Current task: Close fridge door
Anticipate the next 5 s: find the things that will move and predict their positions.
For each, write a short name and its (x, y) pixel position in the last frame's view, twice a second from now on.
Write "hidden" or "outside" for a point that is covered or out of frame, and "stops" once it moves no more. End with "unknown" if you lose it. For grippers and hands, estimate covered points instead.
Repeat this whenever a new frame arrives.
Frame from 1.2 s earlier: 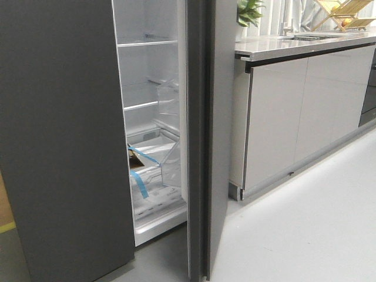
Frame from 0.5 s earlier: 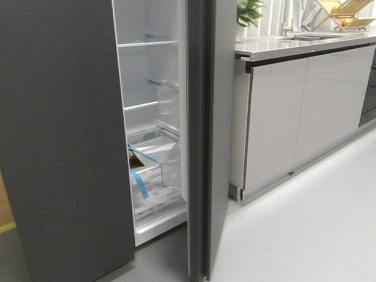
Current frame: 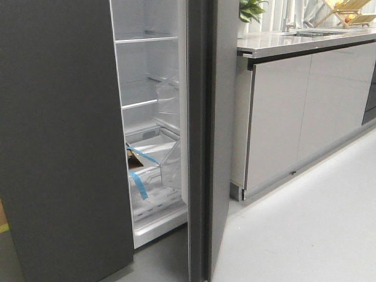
dark gray fridge door: (203, 133) (203, 135) (203, 138) (202, 140) (201, 141) (202, 141) (205, 141) stops

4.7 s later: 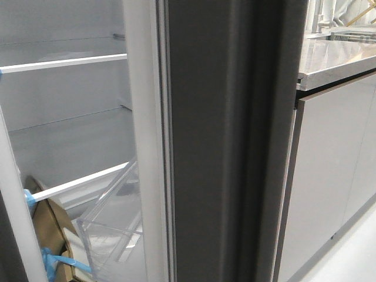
dark gray fridge door: (207, 141) (207, 141) (207, 141) (207, 141) (169, 140) (140, 139) (136, 139) stops

